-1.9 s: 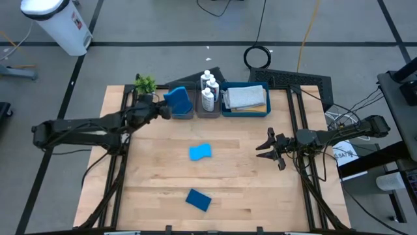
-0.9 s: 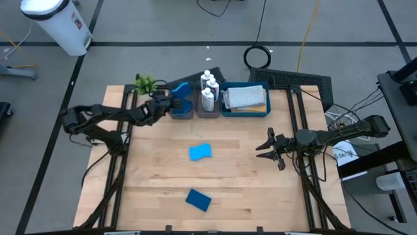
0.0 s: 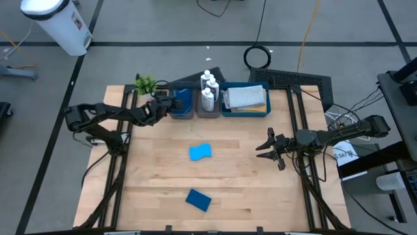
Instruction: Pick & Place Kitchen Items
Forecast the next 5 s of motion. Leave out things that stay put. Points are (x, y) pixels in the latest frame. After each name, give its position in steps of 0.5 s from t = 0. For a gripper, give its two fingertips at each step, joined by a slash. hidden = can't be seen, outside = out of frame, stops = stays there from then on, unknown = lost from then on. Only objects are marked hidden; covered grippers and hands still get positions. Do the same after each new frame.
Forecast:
robot's left gripper: (176, 97)/(177, 97) (180, 96)/(186, 98) (196, 112)/(200, 121) (199, 132)/(201, 141) (198, 140)/(200, 153) (195, 141)/(198, 155) (198, 142)/(201, 155) (198, 144)/(201, 157) (196, 147)/(198, 160) (195, 145)/(198, 159) (198, 145)/(202, 157)

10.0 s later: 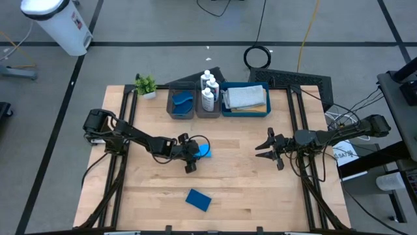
light blue sponge: (201, 151) (201, 151) (202, 151) (202, 149) (202, 147) (201, 146) (197, 146) (191, 142) (186, 140) (181, 140) (179, 141)
robot's left gripper: (197, 150)/(199, 157) (199, 150)/(200, 156) (200, 149)/(202, 156) (200, 148)/(201, 154) (200, 145)/(201, 152) (199, 145)/(200, 152) (196, 144)/(197, 150) (189, 141)/(190, 148) (184, 139)/(184, 145) (179, 141)/(179, 147) (178, 143)/(178, 149)

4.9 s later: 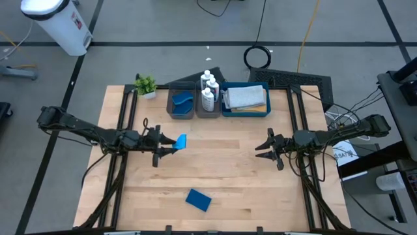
light blue sponge: (179, 142) (179, 136) (178, 129) (173, 119) (171, 116) (169, 110) (170, 102) (177, 96) (180, 97) (182, 100) (183, 101)
robot's left gripper: (178, 143)/(178, 149) (177, 137)/(178, 143) (175, 131)/(177, 137) (171, 122)/(174, 127) (169, 119)/(172, 124) (167, 114)/(171, 117) (168, 106)/(172, 108) (174, 99)/(179, 102) (177, 101)/(183, 103) (179, 104)/(184, 106) (179, 105)/(184, 107)

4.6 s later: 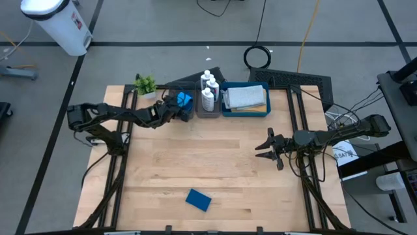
dark blue sponge: (198, 200) (198, 200) (198, 200) (198, 200) (198, 200) (198, 200) (198, 200) (198, 200) (198, 200) (199, 197) (198, 181)
robot's left gripper: (179, 104)/(184, 106) (179, 105)/(184, 107) (177, 104)/(186, 107) (179, 101)/(189, 107) (186, 99)/(194, 106) (195, 112)/(199, 121) (198, 144)/(195, 156) (194, 177)/(187, 192) (198, 194)/(192, 207) (197, 189)/(194, 199) (192, 174)/(192, 183)

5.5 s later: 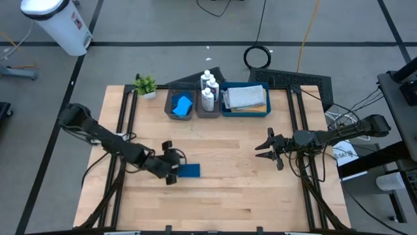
robot's left gripper: (185, 158)/(186, 167) (195, 159)/(197, 169) (198, 168)/(196, 185) (190, 164)/(190, 179) (189, 162)/(189, 178) (191, 162)/(191, 177) (191, 163)/(191, 178) (191, 165)/(192, 176) (192, 167)/(192, 176) (192, 168)/(192, 174) (193, 166)/(193, 172)

